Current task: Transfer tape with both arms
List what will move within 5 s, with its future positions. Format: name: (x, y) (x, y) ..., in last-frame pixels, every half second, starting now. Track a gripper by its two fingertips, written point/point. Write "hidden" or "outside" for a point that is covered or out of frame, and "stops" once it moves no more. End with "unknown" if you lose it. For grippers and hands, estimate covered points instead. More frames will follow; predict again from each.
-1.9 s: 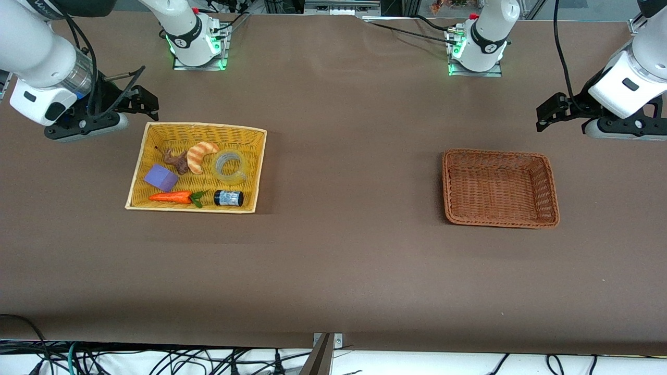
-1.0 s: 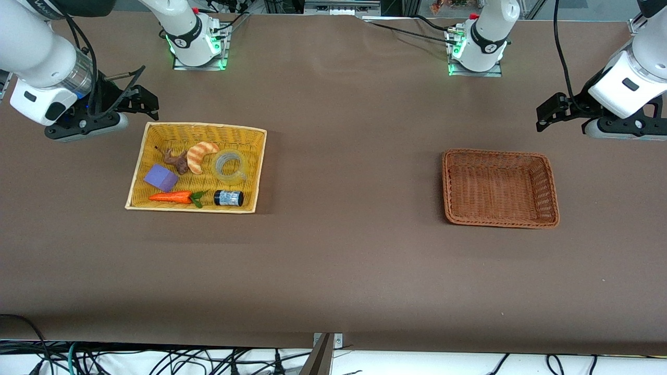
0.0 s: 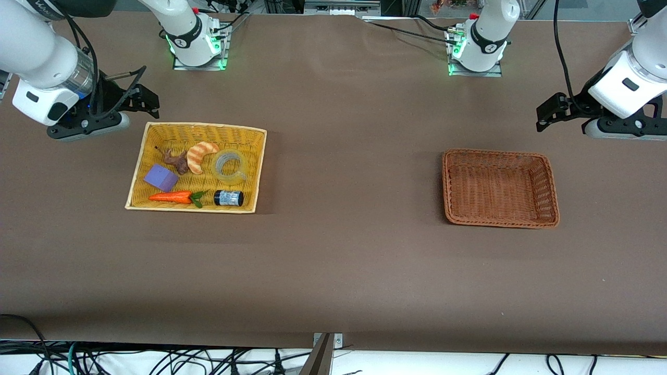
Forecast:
yellow tape roll: (229, 165) (229, 165) (229, 165) (229, 165) (229, 165) (229, 165) (229, 164) (228, 163) (227, 162) (257, 149) (295, 144)
robot's right gripper: (121, 121)/(159, 112) (121, 121)/(159, 112) (123, 121)/(160, 111) (126, 120)/(164, 110) (151, 145)/(185, 137) (182, 164)/(211, 156) (202, 165)/(228, 158) (212, 165)/(227, 161) (213, 166)/(219, 164) (229, 153)/(236, 151) (297, 132)/(303, 131)

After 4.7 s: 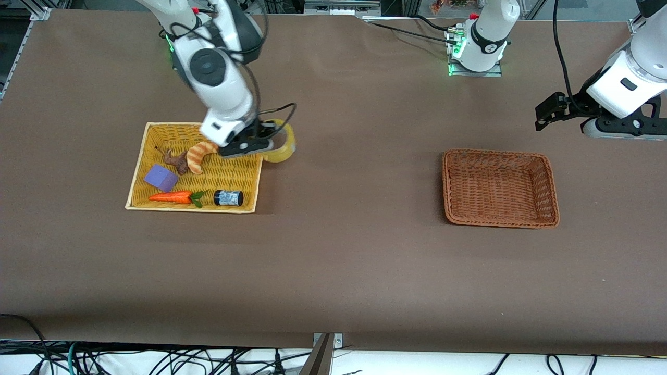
yellow tape roll: (276, 142) (307, 145) (337, 148) (364, 151) (364, 151) (364, 151) (364, 151) (364, 151) (384, 155) (424, 162) (463, 169)
robot's left gripper: (538, 126)/(580, 129) (538, 126)/(580, 129) (536, 124)/(577, 127) (520, 124)/(560, 127) (516, 125)/(555, 129) (448, 135)/(482, 143) (382, 153)/(409, 161) (365, 146)/(390, 154) (367, 152)/(382, 157) (378, 154)/(384, 155) (458, 163)/(465, 165)
robot's right gripper: (255, 143)/(262, 141) (312, 136)/(319, 135) (349, 142)/(355, 142) (347, 147)/(363, 147) (300, 157)/(331, 156) (212, 145)/(246, 137) (138, 144)/(172, 130) (135, 132)/(171, 125) (110, 128)/(148, 123) (101, 125)/(140, 120) (103, 127)/(141, 121)

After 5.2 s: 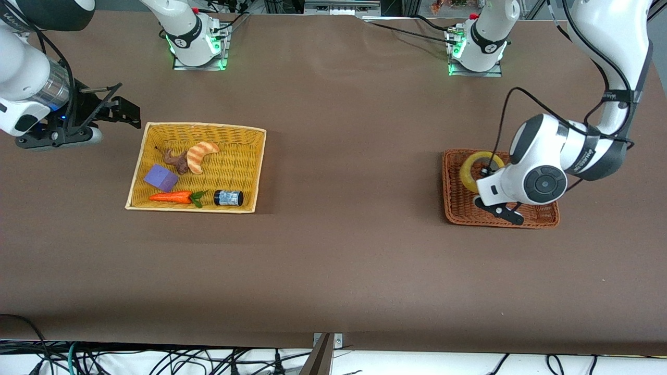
yellow tape roll: (482, 172) (492, 184) stops
robot's left gripper: (492, 177)/(499, 180) (500, 190)/(507, 195) (498, 188)/(519, 203) (535, 164)/(573, 179) (557, 157)/(601, 164) (553, 145)/(594, 151) stops

